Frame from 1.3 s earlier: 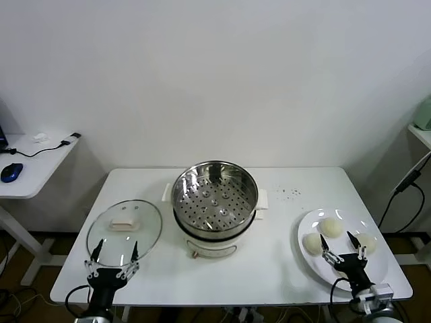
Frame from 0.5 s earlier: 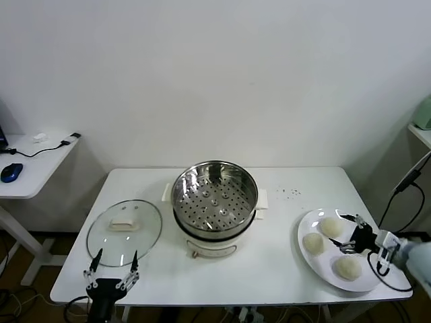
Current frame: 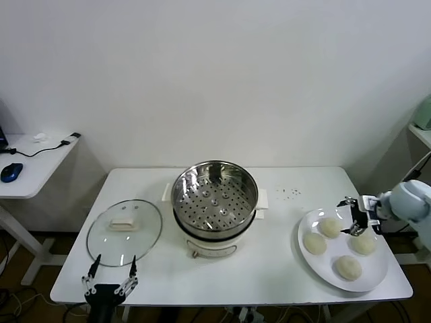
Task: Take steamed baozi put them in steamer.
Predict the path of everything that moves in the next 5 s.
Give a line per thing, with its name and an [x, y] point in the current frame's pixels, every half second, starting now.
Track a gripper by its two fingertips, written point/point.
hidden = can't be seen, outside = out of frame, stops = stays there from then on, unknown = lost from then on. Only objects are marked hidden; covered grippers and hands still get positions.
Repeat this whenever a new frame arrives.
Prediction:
white steamed baozi: [331, 227] [330, 227] [330, 227] [329, 227] [322, 204] [279, 162] [249, 164] [225, 178] [215, 184] stops
robot's left gripper: [99, 253]/[133, 254] [96, 256]/[130, 257] [96, 258]/[130, 258] [96, 258]/[130, 258] [97, 259]/[131, 259] [101, 260]/[134, 260] [105, 254]/[138, 256] [105, 258]/[138, 260] stops
robot's right gripper: [335, 213]/[342, 237] [335, 214]/[343, 237] [328, 220]/[335, 241] [329, 221]/[334, 237] [305, 178]/[315, 193] [245, 150]/[263, 156] [208, 169]/[226, 169] [207, 184]/[224, 184] [204, 186]/[227, 185] [220, 157]/[244, 165] [283, 170]/[295, 192]

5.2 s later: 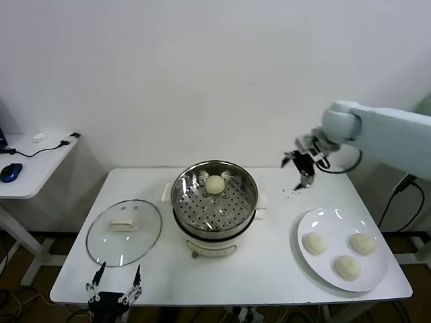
white steamed baozi: [315, 244] [315, 244] [315, 244] [314, 243] [310, 216] [276, 179] [227, 173] [201, 190] [194, 201] stops
robot's left gripper: [105, 260]/[138, 263] [104, 263]/[137, 265] [103, 265]/[137, 267] [104, 266]/[138, 268] [104, 265]/[138, 268] [112, 264]/[146, 267] [112, 265]/[145, 269] [107, 266]/[140, 269] stops
robot's right gripper: [301, 194]/[311, 217] [312, 230]/[319, 254] [313, 233]/[319, 257] [315, 238]/[318, 253] [310, 205]/[312, 219] [260, 160]/[261, 174] [214, 174]/[215, 188] [197, 195]/[198, 209] [196, 192]/[197, 214] [225, 175]/[229, 198] [296, 190]/[304, 215]

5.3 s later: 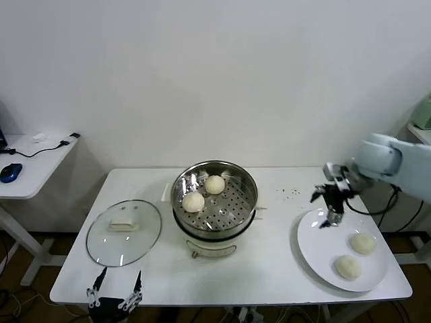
white steamed baozi: [348, 268] [348, 268] [346, 267] [344, 265] [314, 224] [277, 174] [239, 196] [216, 214] [216, 220] stops
robot's right gripper: [321, 220]/[330, 247] [344, 249]/[353, 277] [348, 256]/[356, 281] [344, 258]/[350, 277] [317, 207]/[329, 221] [253, 169]/[271, 174] [212, 198]/[230, 197] [208, 221]/[226, 219] [206, 222]/[233, 220] [220, 178]/[246, 185] [287, 168]/[302, 189]

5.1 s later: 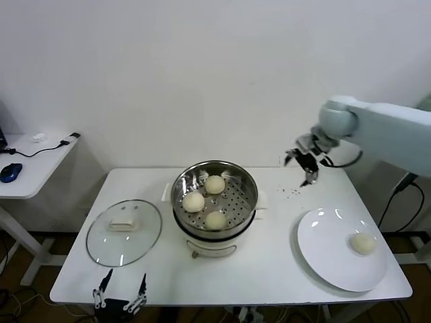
white steamed baozi: [364, 244] [364, 244] [364, 244] [363, 244] [360, 240] [331, 198] [271, 167] [235, 178] [233, 196] stops
robot's left gripper: [112, 267]/[144, 271] [109, 271]/[142, 274] [110, 272]/[142, 275] [110, 274]/[142, 277] [110, 274]/[143, 277] [115, 272]/[147, 276] [121, 271]/[153, 276] [120, 266]/[151, 272] [119, 267]/[150, 272] [119, 265]/[150, 270] [116, 262]/[148, 268]
robot's right gripper: [300, 175]/[312, 198] [343, 215]/[351, 239] [362, 229]/[369, 253] [363, 234]/[369, 257] [361, 235]/[365, 251] [328, 187]/[330, 202] [264, 157]/[266, 172] [237, 176]/[239, 191] [235, 193]/[237, 208] [233, 189]/[237, 210] [237, 167]/[239, 189]

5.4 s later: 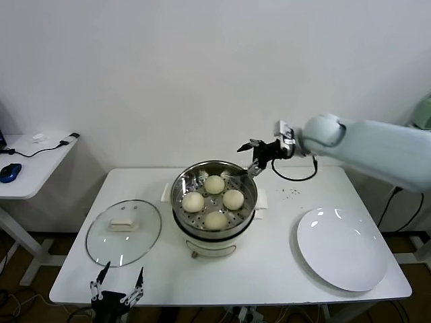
glass lid with white handle: [124, 232] [124, 232] [124, 232] [124, 232] [124, 232] [124, 232] [123, 231] [121, 229] [103, 220] [91, 204] [131, 191]
robot's left gripper: [110, 260]/[142, 265] [106, 260]/[139, 265] [93, 248]/[123, 260] [105, 229]/[117, 247] [116, 214]/[121, 230] [118, 206]/[121, 222] [120, 202]/[122, 215] [121, 206]/[122, 210] [106, 200]/[106, 201] [88, 177]/[89, 179] [126, 159]/[127, 161]
robot's right gripper: [238, 153]/[234, 177] [263, 146]/[248, 164] [302, 166]/[281, 178] [327, 193]/[304, 201] [334, 203]/[310, 210] [336, 207]/[312, 213] [336, 211]/[312, 218] [337, 212]/[313, 219] [341, 209]/[317, 216] [341, 205]/[317, 212] [342, 200]/[318, 206]

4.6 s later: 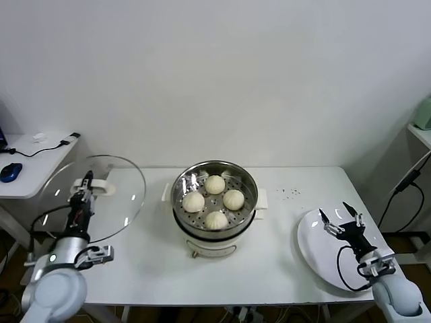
glass lid with white handle: [92, 199] [141, 189] [187, 190] [206, 194] [214, 195] stops
robot's left gripper: [90, 171]/[91, 173] [136, 159]/[137, 161] [182, 160]/[182, 162] [209, 164]/[209, 166] [213, 169]/[214, 170] [214, 169]/[214, 171] [212, 168]/[212, 174] [202, 163]/[205, 182] [173, 179]/[184, 199] [115, 200]/[141, 213] [88, 224]/[120, 224]
robot's right gripper: [341, 204]/[317, 211] [342, 199]/[318, 205] [348, 200]/[323, 205] [352, 201]/[327, 206] [352, 202]/[327, 207] [352, 202]/[328, 207] [353, 201]/[328, 206] [354, 202]/[329, 207] [354, 201]/[329, 205] [345, 202]/[320, 208] [338, 202]/[313, 208]

